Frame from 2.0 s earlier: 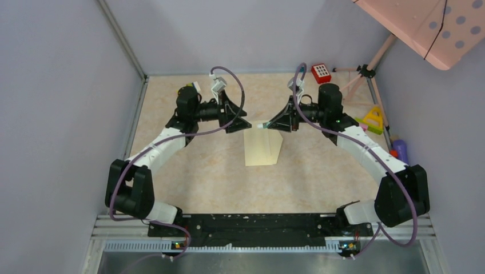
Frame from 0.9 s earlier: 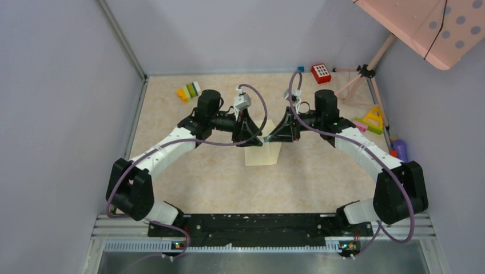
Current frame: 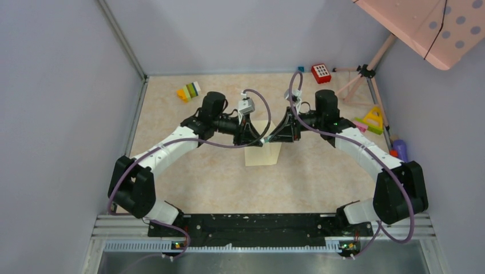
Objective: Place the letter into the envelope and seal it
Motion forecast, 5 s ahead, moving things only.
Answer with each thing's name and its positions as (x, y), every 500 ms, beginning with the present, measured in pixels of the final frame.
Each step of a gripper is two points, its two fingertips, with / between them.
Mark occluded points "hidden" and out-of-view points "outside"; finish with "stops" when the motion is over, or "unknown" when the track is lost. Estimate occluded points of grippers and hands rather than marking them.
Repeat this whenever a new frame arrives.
green and white glue stick: (271, 139) (275, 135) (277, 132) (278, 130) (278, 129) (279, 129) (279, 129) (279, 129) (278, 132) (277, 134) (275, 136)
small white glue cap: (262, 141) hidden hidden hidden hidden hidden (191, 142) (191, 142) (191, 142) hidden hidden
robot's left gripper: (262, 141)/(262, 144) (246, 137)/(247, 141) (206, 139)/(207, 143) (190, 142)/(190, 146) (188, 140)/(188, 143) (190, 139)/(191, 148) (197, 123)/(200, 140) (218, 101)/(225, 119) (262, 120)/(266, 136) (272, 126)/(274, 139) (273, 131)/(275, 143)
robot's right gripper: (269, 138)/(269, 136) (276, 134)/(276, 131) (278, 132)/(279, 129) (280, 129)/(281, 127) (280, 129)/(281, 127) (280, 129)/(281, 126) (280, 129)/(281, 126) (280, 130)/(280, 127) (278, 132)/(278, 129) (276, 135)/(276, 133) (276, 136)/(276, 133)

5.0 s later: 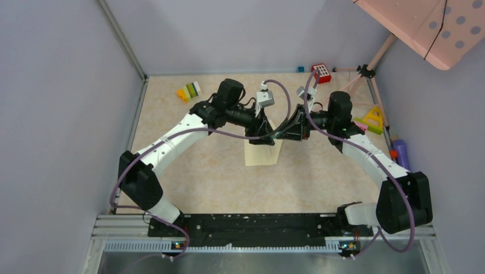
green and white glue stick: (275, 136) (275, 137) (274, 138) (274, 140) (278, 144) (278, 145) (279, 147) (279, 148) (274, 140) (274, 134) (277, 143)
robot's left gripper: (273, 131)/(275, 143) (274, 138)/(275, 141) (273, 139)/(274, 143) (270, 141)/(270, 144) (271, 146)/(271, 150) (271, 146)/(271, 150) (272, 149)/(272, 152) (272, 149)/(272, 152) (268, 142)/(269, 145) (264, 127)/(271, 145) (270, 135)/(272, 147)
robot's right gripper: (276, 136)/(276, 133) (276, 136)/(275, 134) (280, 136)/(279, 129) (282, 134)/(282, 128) (286, 147)/(286, 136) (286, 145)/(285, 138) (286, 147)/(286, 141) (285, 148)/(284, 143) (281, 136)/(281, 135) (279, 131)/(279, 130) (283, 140)/(283, 140)

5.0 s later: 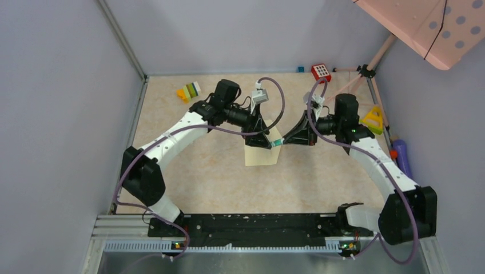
green and white glue stick: (277, 143) (277, 148) (277, 147) (276, 146) (274, 137) (274, 140) (276, 151) (277, 156) (276, 153) (275, 150) (272, 140)
robot's left gripper: (270, 133)/(272, 146) (276, 142)/(274, 148) (275, 146)/(274, 151) (274, 151)/(274, 152) (270, 139)/(271, 141) (270, 142)/(271, 144) (274, 153)/(274, 156) (275, 157)/(275, 159) (275, 158)/(275, 160) (272, 151)/(273, 154) (267, 138)/(268, 141)
robot's right gripper: (282, 140)/(282, 139) (282, 145)/(282, 144) (282, 145)/(282, 144) (282, 145)/(281, 144) (277, 133)/(278, 133) (284, 134)/(285, 125) (288, 159)/(287, 141) (285, 162)/(283, 149) (283, 160)/(283, 154) (281, 151)/(280, 148) (275, 138)/(275, 136)

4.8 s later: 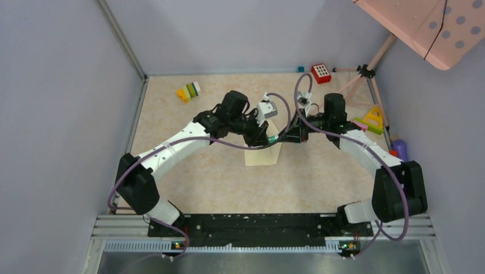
green and white glue stick: (272, 139) (271, 140) (274, 151) (276, 159) (276, 158) (275, 156) (275, 157) (275, 157) (275, 159) (276, 160) (274, 153)
robot's left gripper: (268, 140)/(269, 142) (268, 142)/(269, 144) (273, 157)/(273, 159) (274, 159)/(274, 161) (274, 160)/(274, 162) (270, 150)/(271, 152) (269, 145)/(270, 148) (273, 158)/(273, 161) (274, 162)/(274, 164) (273, 161)/(274, 164) (271, 154)/(272, 156)
robot's right gripper: (276, 139)/(276, 137) (281, 143)/(280, 134) (285, 165)/(284, 147) (283, 165)/(281, 152) (282, 161)/(281, 156) (277, 147)/(277, 145) (277, 146)/(276, 139) (284, 166)/(282, 149) (283, 165)/(282, 154) (283, 163)/(282, 157) (278, 147)/(278, 145)

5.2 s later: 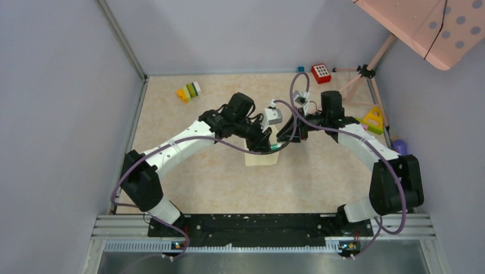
green and white glue stick: (273, 146) (275, 156) (276, 160) (276, 160) (276, 160) (276, 160) (272, 146) (272, 143) (275, 158) stops
robot's left gripper: (270, 148)/(271, 151) (273, 156)/(273, 159) (274, 160)/(274, 163) (274, 161)/(274, 163) (273, 160)/(274, 163) (273, 161)/(273, 163) (269, 145)/(270, 148) (268, 142)/(269, 145) (273, 159)/(273, 161) (274, 164)/(274, 167) (274, 164)/(274, 167)
robot's right gripper: (276, 140)/(276, 136) (282, 161)/(280, 147) (283, 161)/(281, 150) (283, 165)/(282, 157) (283, 165)/(282, 156) (282, 161)/(282, 158) (277, 143)/(276, 140) (279, 140)/(278, 136) (285, 162)/(284, 145) (285, 165)/(283, 152) (283, 168)/(281, 159)

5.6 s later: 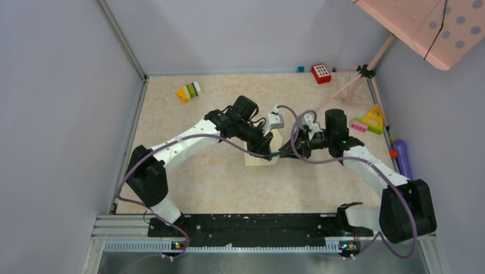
green and white glue stick: (274, 155) (272, 143) (274, 150) (277, 160) (277, 162) (277, 160) (274, 145) (274, 147) (276, 156) (272, 149) (266, 137)
robot's left gripper: (271, 156)/(272, 158) (268, 142)/(269, 145) (272, 156)/(273, 159) (276, 162)/(276, 164) (275, 163)/(275, 165) (274, 160)/(274, 162) (268, 140)/(269, 143) (272, 151)/(272, 154) (274, 161)/(274, 164) (269, 149)/(270, 152) (266, 139)/(266, 142)
robot's right gripper: (279, 154)/(278, 151) (276, 138)/(276, 138) (283, 155)/(281, 143) (284, 164)/(283, 153) (284, 165)/(282, 159) (282, 160)/(281, 157) (276, 138)/(275, 137) (286, 159)/(280, 141) (290, 161)/(283, 139) (290, 139)/(299, 119) (290, 133)/(302, 108)

